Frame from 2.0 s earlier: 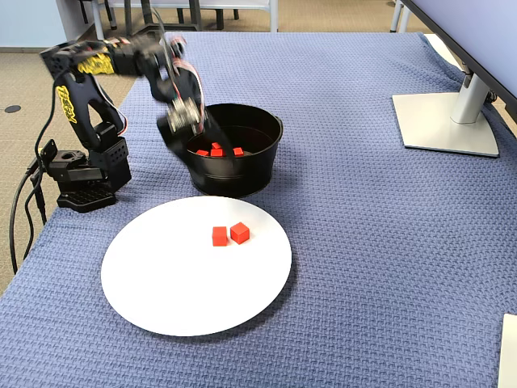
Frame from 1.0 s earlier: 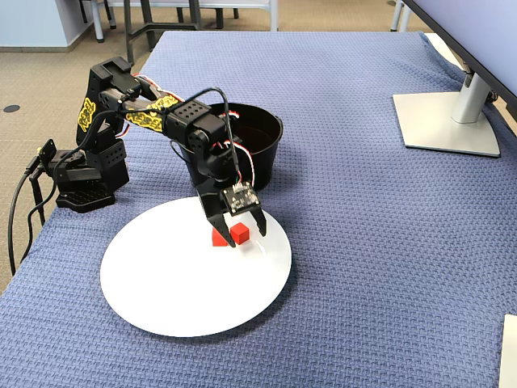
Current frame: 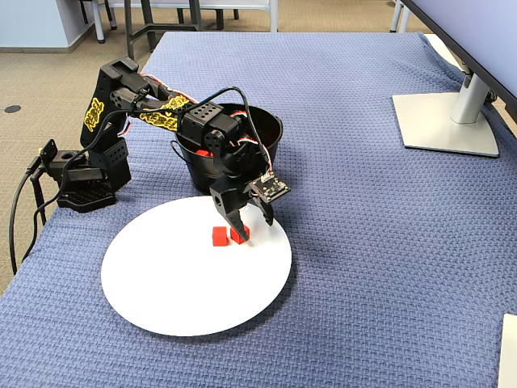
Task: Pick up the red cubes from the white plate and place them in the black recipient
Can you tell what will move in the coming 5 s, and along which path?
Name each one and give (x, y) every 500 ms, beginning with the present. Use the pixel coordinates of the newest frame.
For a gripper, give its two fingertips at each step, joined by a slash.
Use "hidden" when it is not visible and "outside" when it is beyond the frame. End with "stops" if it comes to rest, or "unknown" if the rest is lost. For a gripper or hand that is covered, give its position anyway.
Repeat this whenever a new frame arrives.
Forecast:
red cube: (240, 233) (240, 233) (240, 233) (240, 233) (239, 233) (238, 234) (242, 179) (255, 114) (240, 136) (225, 158) (225, 158)
gripper: (252, 244)/(266, 235) (245, 251)/(260, 242) (238, 254)/(253, 246) (238, 248)/(254, 239) (236, 245)/(249, 237) (237, 244)/(240, 243) (239, 186)/(243, 185) (257, 119)/(260, 117) (248, 130)/(272, 111) (181, 234)/(203, 235) (183, 254)/(206, 259)

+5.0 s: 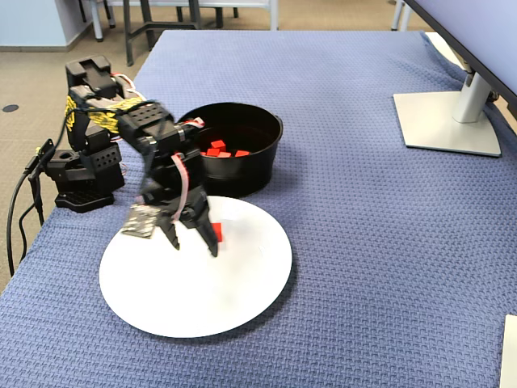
red cube: (215, 232) (215, 232) (215, 232) (215, 232) (215, 232) (215, 232) (213, 231) (211, 229) (208, 227) (227, 171) (250, 101)
gripper: (183, 254)/(206, 259) (193, 247)/(217, 250) (196, 251)/(220, 250) (197, 250)/(220, 248) (201, 246)/(222, 245) (202, 242)/(221, 241) (203, 240)/(220, 238) (203, 240)/(216, 239) (206, 240)/(209, 239) (217, 175)/(219, 174) (250, 106)/(253, 105)

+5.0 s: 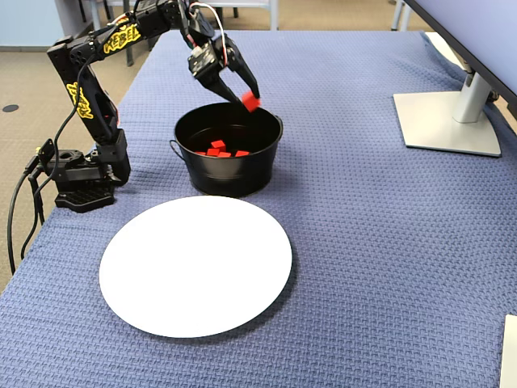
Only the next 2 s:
red cube: (250, 101) (252, 154) stops
gripper: (250, 106)/(253, 105) (235, 108)/(254, 94) (197, 157)/(210, 150) (184, 181)/(194, 177) (177, 188)/(186, 185)

